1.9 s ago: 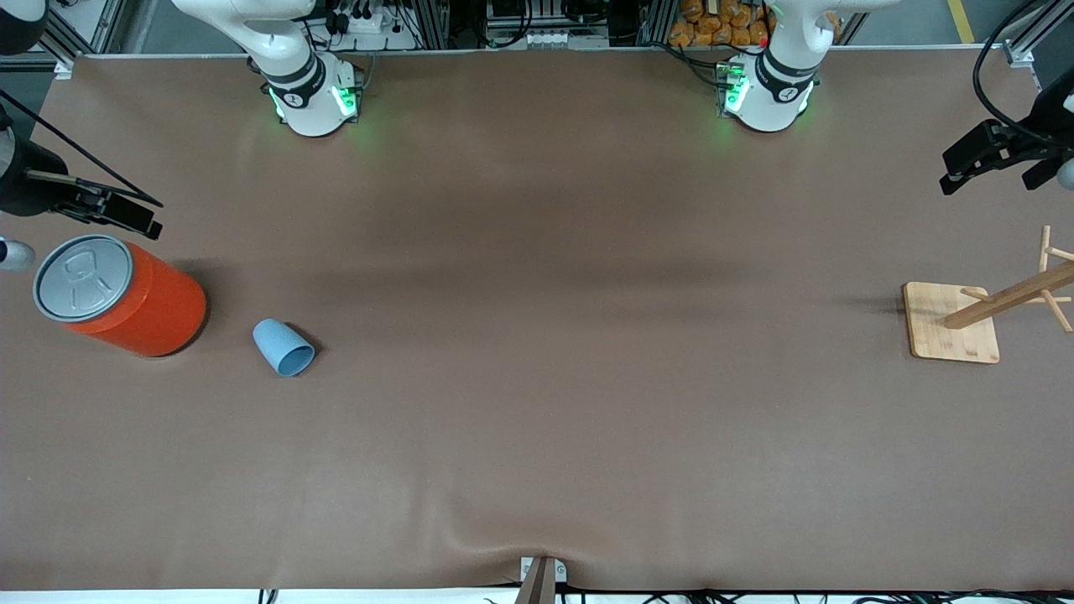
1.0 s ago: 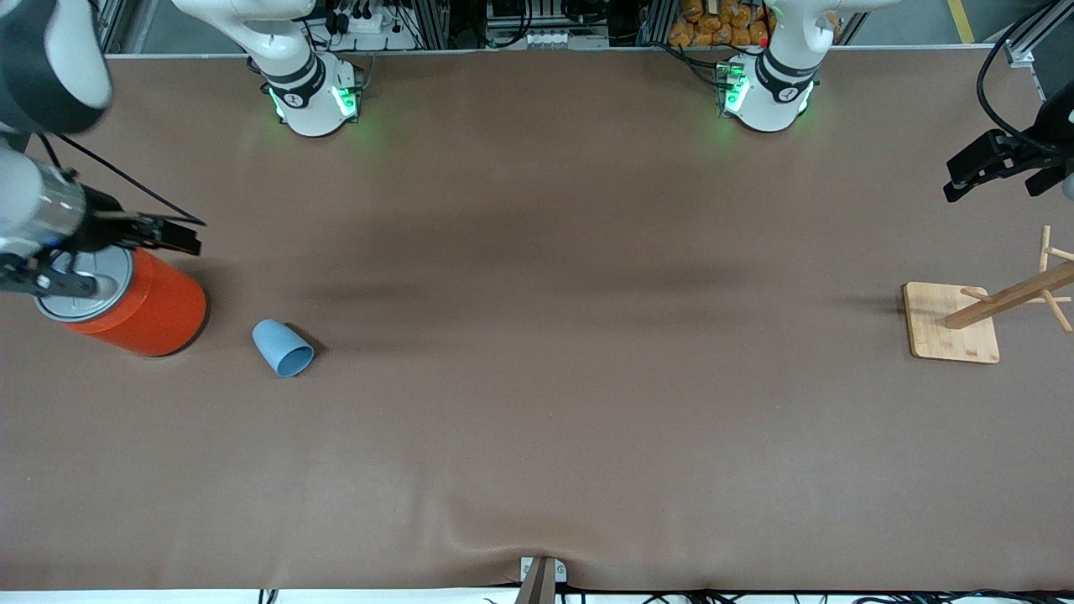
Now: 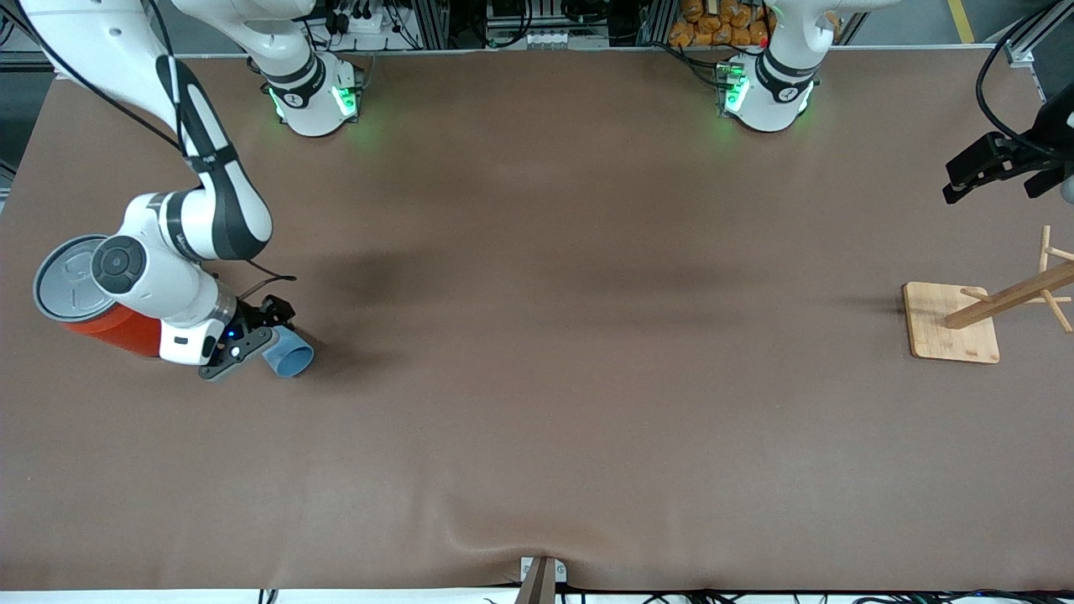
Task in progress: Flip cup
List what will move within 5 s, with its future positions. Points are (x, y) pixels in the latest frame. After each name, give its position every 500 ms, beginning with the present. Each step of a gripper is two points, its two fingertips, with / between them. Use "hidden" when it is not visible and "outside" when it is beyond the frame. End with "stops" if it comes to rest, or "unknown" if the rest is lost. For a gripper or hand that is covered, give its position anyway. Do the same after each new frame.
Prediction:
blue cup: (284, 347) (280, 352) (277, 356) (299, 357) (316, 356) (391, 349) (458, 342) (515, 334) (549, 339) (541, 365) (538, 378)
robot's right gripper: (247, 354)/(288, 327) (221, 379)/(257, 348) (235, 381)/(269, 350) (266, 376)/(298, 345) (300, 369)/(329, 340) (366, 367)/(387, 336) (467, 356)/(481, 322) (536, 349)/(541, 317) (540, 357)/(547, 319) (519, 366)/(534, 324) (429, 362)/(460, 318)

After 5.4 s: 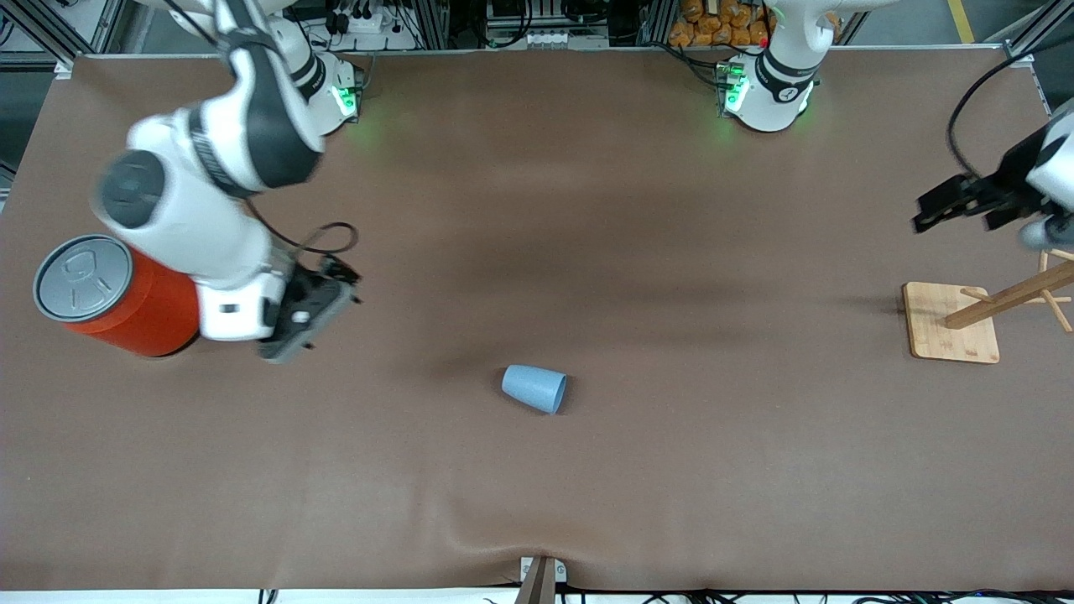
blue cup: (535, 388) (538, 381) (541, 366) (542, 355) (543, 357) (544, 359) (584, 372) (699, 387) hidden hidden hidden
robot's left gripper: (919, 227)/(985, 224) (741, 296)/(788, 302) (587, 342)/(631, 357) (565, 356)/(600, 373) (537, 340)/(565, 353) (542, 347)/(549, 350) (564, 359)/(568, 361) (690, 377)/(694, 379) (770, 363)/(775, 364) (774, 352)/(778, 353) (769, 357)/(799, 362)
robot's right gripper: (312, 342)/(356, 301) (159, 299)/(213, 267) (100, 261)/(154, 238) (125, 256)/(182, 239) (122, 244)/(180, 230) (103, 211)/(165, 198) (86, 203)/(151, 194) (64, 199)/(128, 193) (68, 197)/(131, 192) (70, 197)/(132, 192) (77, 199)/(138, 194)

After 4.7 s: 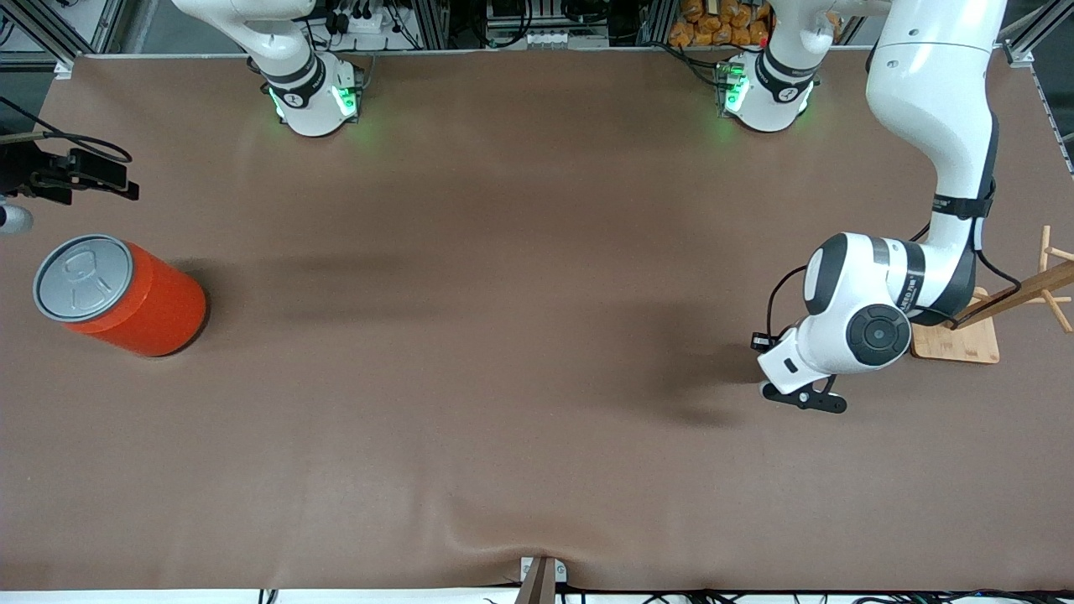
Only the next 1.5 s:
robot's left gripper: (771, 351)/(777, 352) (781, 356)/(825, 363) (858, 303)/(931, 311) (921, 206)/(999, 210)

